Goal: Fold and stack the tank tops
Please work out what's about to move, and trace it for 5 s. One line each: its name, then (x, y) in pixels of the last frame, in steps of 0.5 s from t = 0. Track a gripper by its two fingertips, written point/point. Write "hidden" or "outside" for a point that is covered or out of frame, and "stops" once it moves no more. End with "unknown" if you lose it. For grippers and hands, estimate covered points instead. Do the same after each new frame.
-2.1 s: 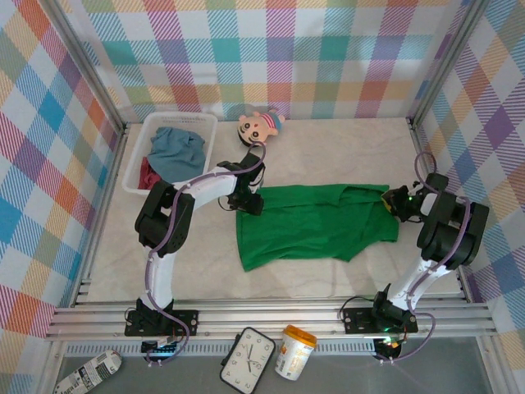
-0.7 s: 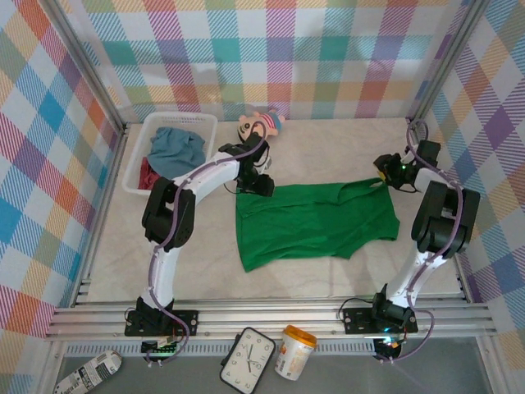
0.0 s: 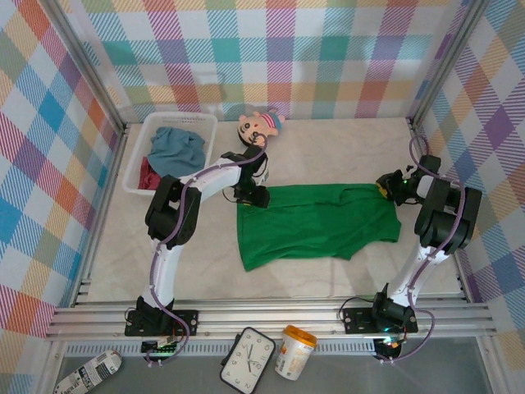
green tank top: (313, 222) (309, 219) (305, 214) (305, 214) (306, 214) (306, 215) (308, 217) stops
robot's left gripper: (250, 204)/(262, 206) (245, 198)/(257, 201) (238, 188)/(253, 192) (218, 240)/(235, 238) (230, 254)/(242, 250) (232, 255)/(234, 255) (230, 252)/(230, 252) (231, 231)/(231, 231) (234, 219)/(234, 219) (232, 215)/(237, 214) (236, 209)/(251, 207)
robot's right gripper: (378, 184)/(381, 189) (377, 182)/(380, 188) (354, 166)/(363, 170) (328, 212)/(338, 206) (324, 254)/(329, 242) (327, 256)/(331, 247) (330, 259)/(330, 258) (332, 247)/(332, 246) (331, 234)/(331, 234) (329, 228)/(332, 223) (339, 220)/(349, 211)

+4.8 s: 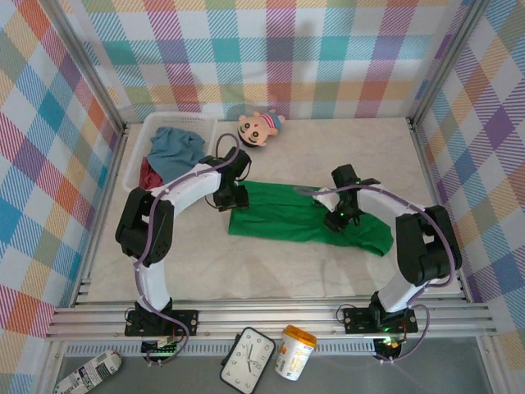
green tank top: (311, 216) (311, 216) (311, 217) (311, 217) (311, 217) (309, 216) (307, 216) (304, 215) stops
robot's left gripper: (230, 209)/(242, 207) (255, 217)/(269, 216) (254, 227)/(267, 228) (253, 227)/(266, 228) (253, 227)/(266, 228) (252, 228)/(266, 228) (252, 228)/(265, 229) (246, 227)/(260, 228) stops
robot's right gripper: (331, 225)/(337, 218) (363, 218)/(380, 215) (375, 233)/(388, 245) (380, 240)/(387, 252) (382, 244)/(389, 258) (383, 253)/(386, 260) (385, 244)/(386, 245) (381, 239)/(382, 240) (378, 228)/(379, 232) (377, 223)/(378, 225) (380, 225)/(382, 229)

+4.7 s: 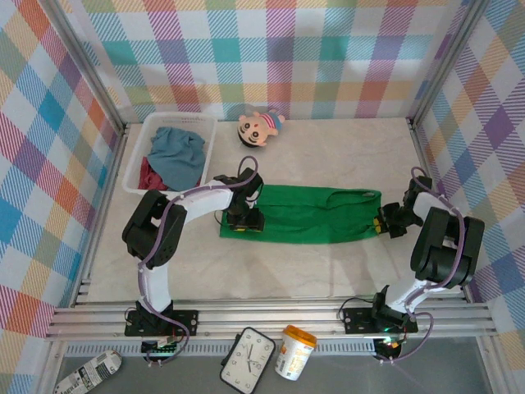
green tank top: (299, 214) (301, 215) (304, 216) (298, 214) (294, 213) (294, 212) (296, 212) (298, 211) (302, 205) (305, 200) (308, 195)
robot's left gripper: (244, 229)/(257, 229) (243, 229)/(257, 229) (249, 192)/(263, 193) (242, 198)/(255, 200) (240, 233)/(254, 232) (228, 231)/(244, 230) (225, 237)/(241, 235) (233, 238)/(237, 238) (232, 227)/(232, 227) (266, 189)/(266, 189) (280, 178)/(281, 178)
robot's right gripper: (376, 226)/(377, 228) (385, 225)/(390, 234) (358, 217)/(366, 229) (350, 220)/(357, 227) (345, 187)/(355, 191) (299, 203)/(315, 199) (265, 274)/(276, 261) (262, 273)/(268, 264) (266, 268)/(267, 267) (301, 231)/(301, 231) (314, 217)/(315, 216)

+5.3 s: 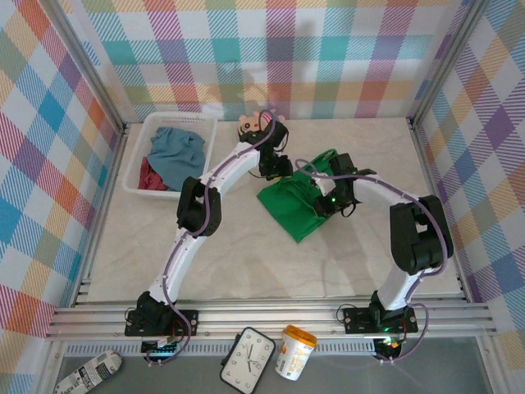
green tank top: (308, 194) (309, 193) (309, 193) (309, 193) (300, 199) (276, 209) (276, 206) (284, 201) (286, 199) stops
robot's left gripper: (279, 177)/(288, 175) (277, 166)/(292, 164) (252, 198)/(267, 198) (255, 203)/(266, 202) (259, 199)/(259, 199) (231, 197)/(231, 197) (253, 178)/(253, 178) (272, 169)/(273, 169) (280, 163)/(291, 162) (272, 162)/(286, 164) (257, 172)/(271, 173)
robot's right gripper: (317, 211)/(320, 210) (329, 198)/(337, 195) (289, 232)/(300, 223) (289, 246)/(298, 234) (291, 238)/(291, 237) (264, 246)/(265, 245) (284, 223)/(285, 223) (305, 204)/(306, 205) (319, 201)/(321, 202) (323, 192)/(329, 194) (295, 217)/(303, 218)

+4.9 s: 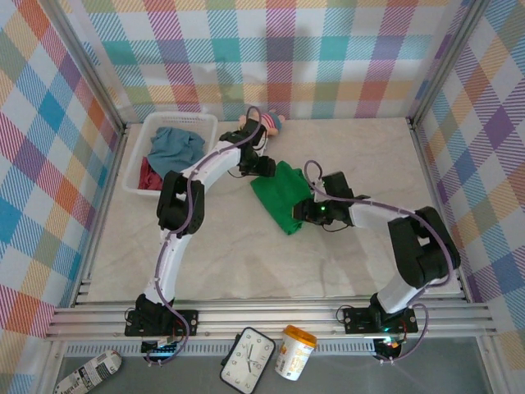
green tank top: (287, 196) (293, 199) (300, 202) (310, 190) (321, 175) (331, 161) (338, 156) (345, 150) (349, 147) stops
blue tank top: (178, 157) (178, 157) (178, 157) (178, 157) (178, 157) (178, 157) (178, 157) (178, 157) (178, 157) (176, 150) (191, 148)
robot's left gripper: (257, 173)/(271, 174) (259, 186)/(271, 186) (267, 200)/(275, 199) (276, 200)/(277, 200) (285, 176)/(290, 175) (270, 163)/(284, 161) (192, 134)/(210, 134) (156, 152)/(173, 150) (169, 149)/(172, 149) (161, 121)/(161, 121) (190, 127)/(190, 127)
robot's right gripper: (294, 214)/(301, 216) (312, 210)/(321, 211) (321, 205)/(335, 207) (321, 207)/(328, 208) (337, 183)/(340, 184) (355, 166)/(359, 166) (368, 149)/(375, 150) (357, 144)/(374, 148) (286, 178)/(302, 176) (263, 198)/(279, 193) (265, 190)/(282, 183)

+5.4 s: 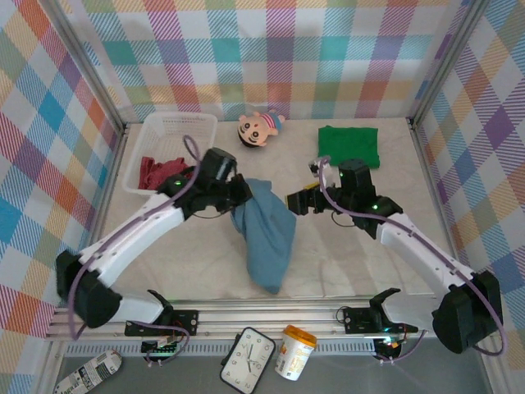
blue tank top: (265, 230) (262, 233) (262, 230) (263, 224) (270, 219) (280, 219) (278, 223) (277, 225) (277, 225) (277, 219) (276, 213)
robot's left gripper: (246, 194)/(248, 194) (232, 197)/(253, 190) (208, 245)/(228, 237) (209, 243)/(229, 234) (231, 237)/(248, 231) (251, 221)/(253, 221) (246, 230)/(251, 229) (238, 226)/(251, 226) (229, 244)/(241, 242) (240, 245)/(240, 245) (220, 170)/(221, 170)
robot's right gripper: (286, 199)/(303, 190) (280, 244)/(295, 237) (262, 281)/(274, 270) (278, 250)/(278, 250) (309, 213)/(310, 213) (317, 233)/(318, 233) (306, 251)/(318, 250) (314, 256)/(314, 256) (320, 251)/(321, 251) (322, 249)/(323, 249) (339, 167)/(340, 167)

